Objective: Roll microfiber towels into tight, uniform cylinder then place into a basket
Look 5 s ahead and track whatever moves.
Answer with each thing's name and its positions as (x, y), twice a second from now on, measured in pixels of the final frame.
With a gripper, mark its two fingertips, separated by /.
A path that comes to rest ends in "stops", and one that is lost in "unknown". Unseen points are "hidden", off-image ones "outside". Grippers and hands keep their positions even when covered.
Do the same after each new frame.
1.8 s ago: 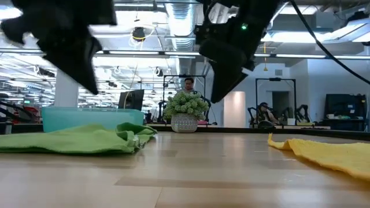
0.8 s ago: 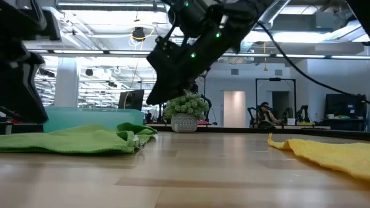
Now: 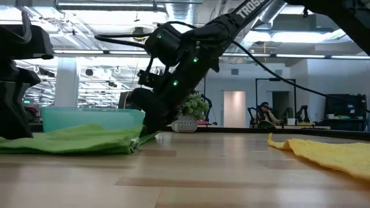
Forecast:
robot's left gripper: (28, 141)/(28, 141) (23, 141)/(23, 141) (57, 90)/(57, 90) (72, 94)/(72, 94) (94, 101)/(94, 101) (93, 119)/(93, 119) (90, 127)/(90, 127) (83, 124)/(83, 124) (76, 123)/(76, 123) (94, 114)/(94, 114) (84, 125)/(84, 125)
robot's right gripper: (141, 131)/(146, 130) (154, 128)/(159, 126) (154, 107)/(158, 105) (198, 83)/(199, 82) (208, 83)/(209, 82) stops

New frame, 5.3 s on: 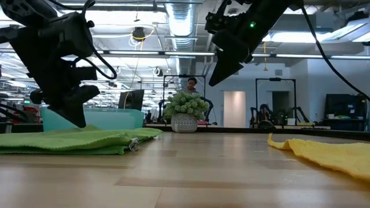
robot's left gripper: (83, 125)/(83, 125) (71, 128)/(71, 128) (76, 116)/(76, 116) (89, 65)/(89, 65) (70, 56)/(69, 56) (65, 64)/(50, 57) (41, 26)/(9, 7) outside outside outside outside
robot's right gripper: (207, 82)/(208, 82) (207, 82)/(208, 82) (207, 80)/(208, 80) (194, 50)/(194, 52) (192, 35)/(191, 38) (178, 3)/(172, 17) (148, 55)/(144, 57) (112, 89)/(114, 81) (116, 96)/(116, 87) (115, 95)/(116, 86) (107, 89)/(110, 83)

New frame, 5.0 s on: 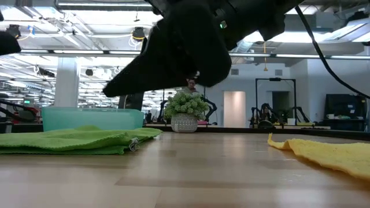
green microfiber towel: (72, 140) (72, 140) (73, 140) (75, 140) (77, 136) (87, 118) (102, 94) (126, 106) (133, 116) (140, 123) (148, 127)
robot's left gripper: outside outside outside outside outside outside (13, 57)/(11, 58) (82, 66)/(82, 67) (101, 93)/(101, 94) (105, 99)/(105, 100) (110, 101)/(110, 103)
robot's right gripper: (107, 89)/(110, 83) (111, 94)/(112, 88) (100, 142)/(103, 128) (119, 153)/(122, 142) (125, 151)/(126, 150) (138, 115)/(138, 115) (140, 59)/(140, 60) (165, 84)/(166, 84) (181, 97)/(182, 97) (186, 113)/(186, 112) (191, 122)/(192, 122)

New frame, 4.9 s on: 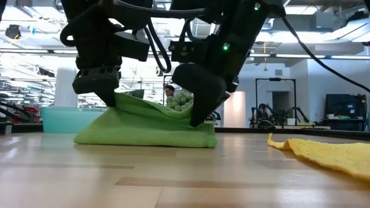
green microfiber towel: (147, 126) (150, 133) (150, 134) (149, 135) (149, 135) stops
robot's left gripper: (110, 101)/(110, 102) (107, 100)/(105, 108) (98, 101)/(93, 111) (94, 102)/(88, 111) (98, 101)/(91, 110) (85, 107)/(75, 119) (82, 104)/(72, 116) (113, 84)/(107, 86) (132, 99)/(130, 95) (131, 122)/(132, 122) (121, 136)/(123, 136)
robot's right gripper: (191, 122)/(192, 121) (191, 122)/(192, 121) (187, 122)/(192, 118) (190, 122)/(196, 117) (203, 117)/(207, 113) (237, 87)/(237, 82) (276, 65)/(277, 59) (284, 77)/(285, 76) (223, 88)/(224, 89) (198, 127)/(200, 127) (200, 134)/(203, 133)

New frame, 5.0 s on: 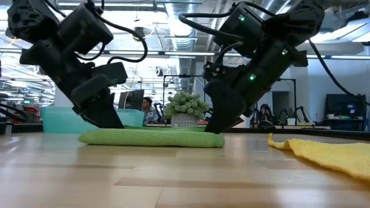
robot's left gripper: (121, 136)/(123, 136) (122, 121)/(121, 120) (113, 69)/(103, 67) (97, 24)/(85, 20) (120, 90)/(117, 96) (121, 104)/(117, 109) (116, 135)/(113, 143) (124, 110)/(119, 118) (99, 74)/(84, 83) (99, 113)/(85, 127) (93, 127)/(79, 141)
robot's right gripper: (200, 134)/(203, 133) (212, 117)/(214, 117) (222, 81)/(220, 82) (217, 19)/(213, 21) (216, 47)/(214, 48) (218, 50)/(216, 51) (220, 52)/(217, 53) (220, 52)/(217, 53) (226, 43)/(222, 44) (237, 67)/(230, 67) (231, 91)/(221, 88)

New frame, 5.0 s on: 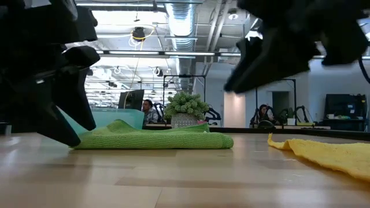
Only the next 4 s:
green microfiber towel: (151, 138) (152, 138) (152, 138) (152, 137) (153, 136) (158, 135) (166, 134) (173, 135) (174, 136)
robot's left gripper: (93, 127)/(79, 141) (91, 133)/(78, 147) (91, 132)/(80, 146) (94, 136)/(85, 146) (80, 140)/(80, 141) (72, 115)/(72, 115) (95, 124)/(95, 124) (106, 137)/(106, 137) (107, 140)/(107, 140)
robot's right gripper: (231, 91)/(221, 88) (212, 132)/(205, 122) (211, 136)/(204, 129) (204, 150)/(200, 142) (208, 143)/(206, 141) (202, 119)/(201, 120) (200, 119)/(200, 120) (200, 122)/(200, 124) (203, 129)/(205, 134)

